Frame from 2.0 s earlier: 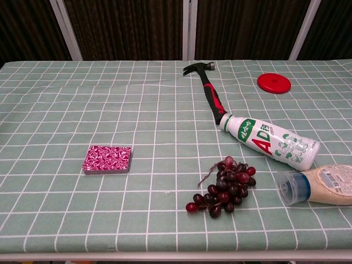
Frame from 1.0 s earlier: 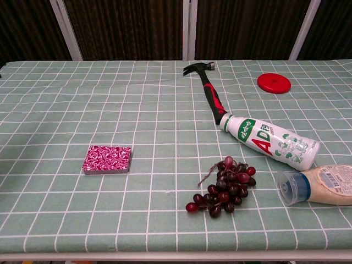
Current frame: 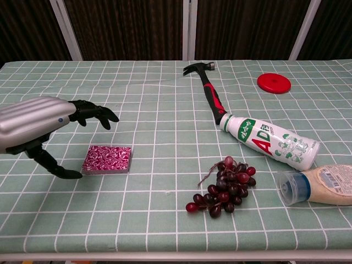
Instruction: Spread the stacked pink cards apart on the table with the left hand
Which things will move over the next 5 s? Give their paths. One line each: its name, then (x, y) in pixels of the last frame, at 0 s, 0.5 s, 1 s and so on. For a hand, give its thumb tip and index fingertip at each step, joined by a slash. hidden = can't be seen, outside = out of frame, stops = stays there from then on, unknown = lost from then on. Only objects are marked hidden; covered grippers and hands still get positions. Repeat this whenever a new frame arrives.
pink patterned card: (107, 158) (107, 158) (107, 158) (107, 158) (107, 158) (108, 158) (109, 157) (109, 156) (107, 153) (103, 132) (94, 116)
left robot hand: (81, 176)/(108, 129) (97, 179)/(119, 138) (103, 177)/(122, 140) (99, 176)/(117, 139) (99, 174)/(114, 141) (101, 173)/(112, 144) (102, 172)/(111, 145) (103, 170)/(111, 144) (102, 168)/(109, 142) (98, 146)/(104, 122) (90, 129)/(93, 107)

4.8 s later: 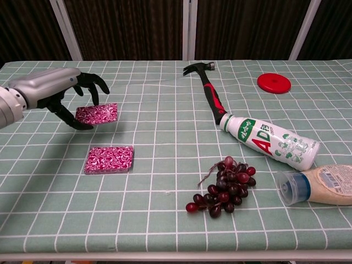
pink patterned card: (96, 114) (90, 119) (93, 123) (94, 126) stops
pink patterned card: (109, 158) (109, 158) (109, 158) (109, 158) (109, 158) (109, 158) (109, 158) (109, 158) (109, 157) (109, 155) (99, 144)
left robot hand: (92, 128)/(96, 105) (87, 131)/(89, 111) (89, 138)/(99, 110) (93, 154)/(108, 118) (99, 175)/(114, 138) (104, 175)/(115, 142) (107, 173)/(115, 145) (108, 172)/(114, 146) (109, 170)/(113, 145) (109, 169)/(113, 144) (98, 158)/(102, 133)

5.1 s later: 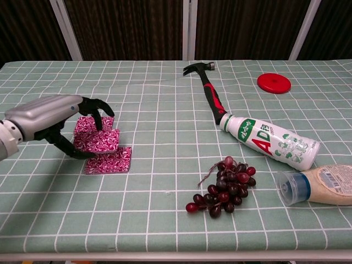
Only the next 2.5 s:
pink patterned card: (96, 141) (57, 140) (53, 146) (56, 150) stops
left robot hand: (95, 155)/(100, 130) (56, 153)/(61, 129) (47, 155)/(58, 123) (36, 128)/(50, 89) outside outside

